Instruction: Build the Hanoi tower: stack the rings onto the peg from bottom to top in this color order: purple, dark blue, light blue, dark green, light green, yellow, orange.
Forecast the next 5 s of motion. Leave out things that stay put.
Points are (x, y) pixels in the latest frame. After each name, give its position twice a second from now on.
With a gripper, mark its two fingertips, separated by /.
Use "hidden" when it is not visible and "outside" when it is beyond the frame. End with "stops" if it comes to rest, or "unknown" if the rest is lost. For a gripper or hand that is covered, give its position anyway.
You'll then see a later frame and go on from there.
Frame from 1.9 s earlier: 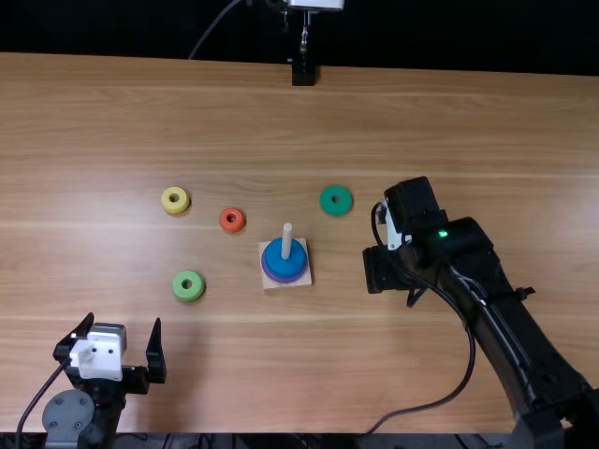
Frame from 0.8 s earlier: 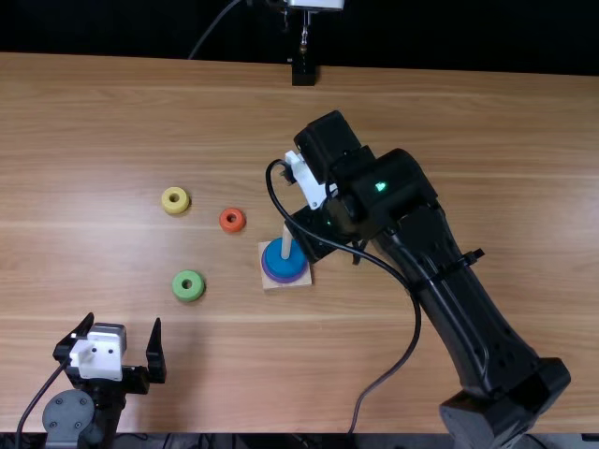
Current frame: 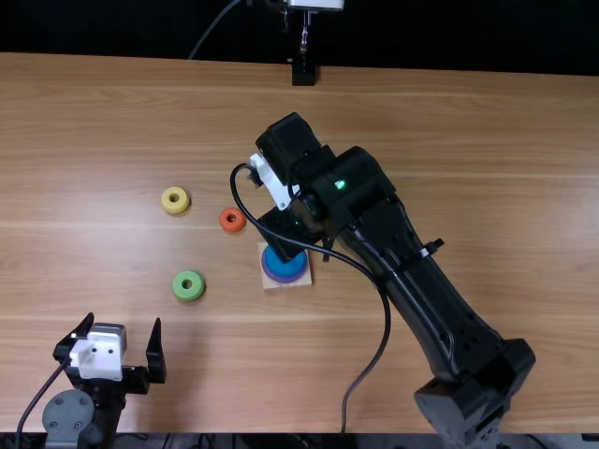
robot's right gripper: (270, 240)/(303, 215) (269, 241)/(302, 216) (268, 243)/(302, 218) (262, 246)/(306, 213) (240, 198)/(295, 169) (283, 176)/(341, 165) (302, 185)/(357, 176) (317, 210)/(369, 196) (299, 210)/(349, 199) (302, 196)/(351, 187) (307, 199)/(355, 189)

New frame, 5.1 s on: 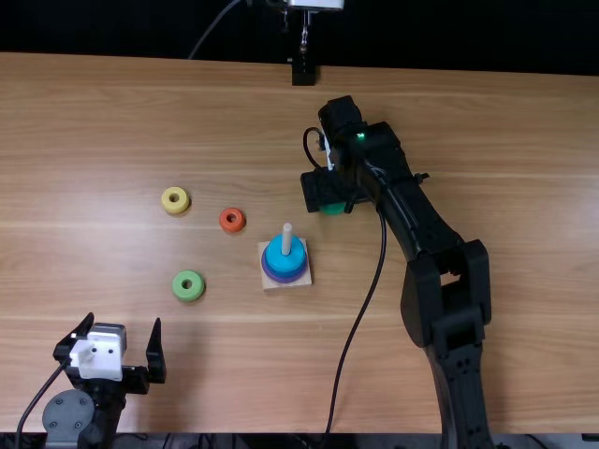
dark green ring: (333, 199) (337, 199) (338, 198) (349, 196) (337, 209) hidden hidden hidden hidden hidden hidden
robot's right gripper: (310, 198)/(358, 188) (320, 197)/(358, 189) (324, 197)/(355, 190) (332, 195)/(364, 185) (316, 211)/(349, 194) (293, 212)/(325, 190) (274, 231)/(305, 206) stops

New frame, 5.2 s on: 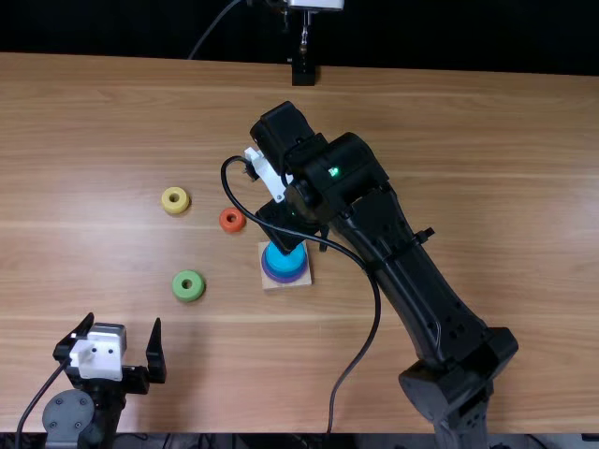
robot's right gripper: (271, 233)/(302, 208) (264, 227)/(295, 202) (265, 241)/(303, 210) (247, 222)/(293, 186) (305, 150)/(364, 121) (400, 151)/(469, 140) (469, 221)/(539, 226) (457, 276)/(526, 276) (442, 301)/(506, 300) (437, 312)/(500, 310) (437, 312)/(500, 311)

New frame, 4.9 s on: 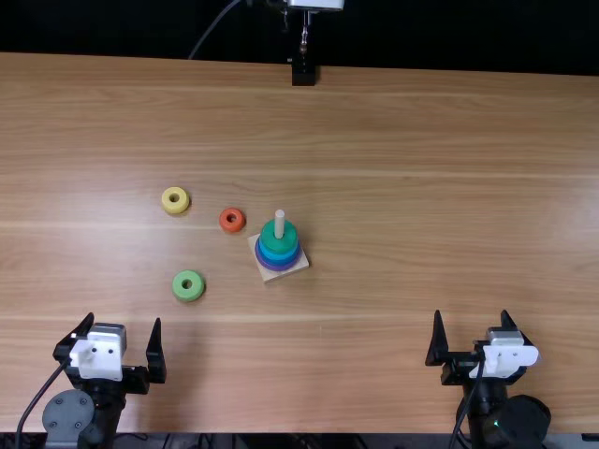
robot's left gripper: (97, 316)/(160, 321) (97, 316)/(160, 321) (97, 316)/(159, 321) (98, 315)/(160, 320) (97, 254)/(162, 260) (131, 267)/(191, 273) (152, 284)/(209, 289) (158, 270)/(212, 276) (155, 286)/(209, 291) (158, 283)/(209, 289) (179, 265)/(200, 268)

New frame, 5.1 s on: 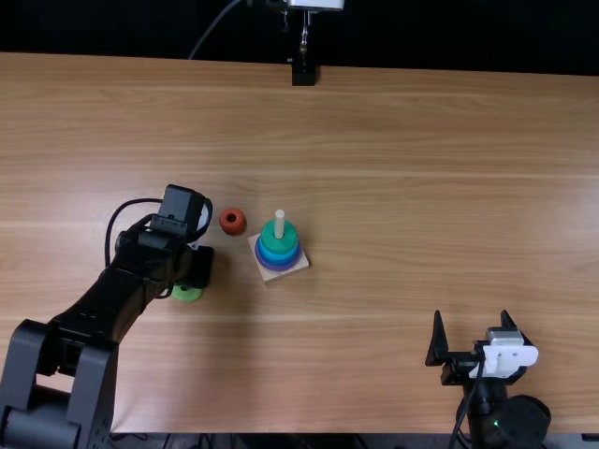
light green ring: (187, 285) (180, 301) (180, 301) (178, 302) (174, 297) (171, 269) hidden hidden hidden hidden hidden
robot's left gripper: (177, 270)/(200, 272) (159, 294)/(202, 300) (153, 302)/(203, 309) (161, 302)/(196, 307) (156, 314)/(188, 318) (155, 262)/(191, 266) (186, 237)/(224, 241) (220, 217)/(258, 222) (246, 208)/(283, 214) (260, 210)/(296, 217) (262, 209)/(298, 216)

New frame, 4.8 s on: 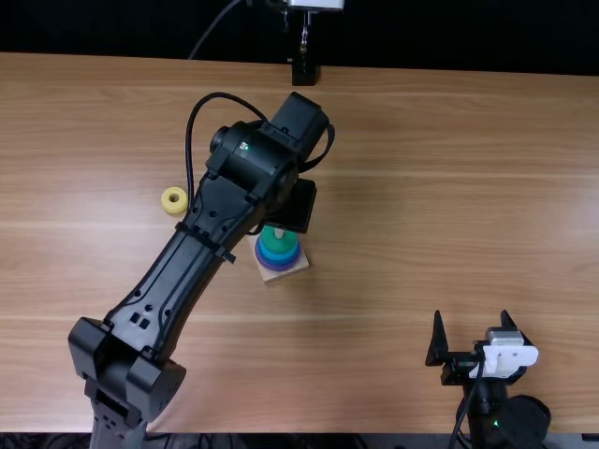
robot's left gripper: (262, 209)/(298, 216) (261, 209)/(297, 217) (253, 213)/(299, 223) (249, 198)/(306, 208) (185, 171)/(246, 169) (145, 189)/(204, 193) (146, 189)/(201, 193) (143, 197)/(195, 201) (145, 189)/(197, 193) (145, 199)/(196, 204) (151, 201)/(190, 205)

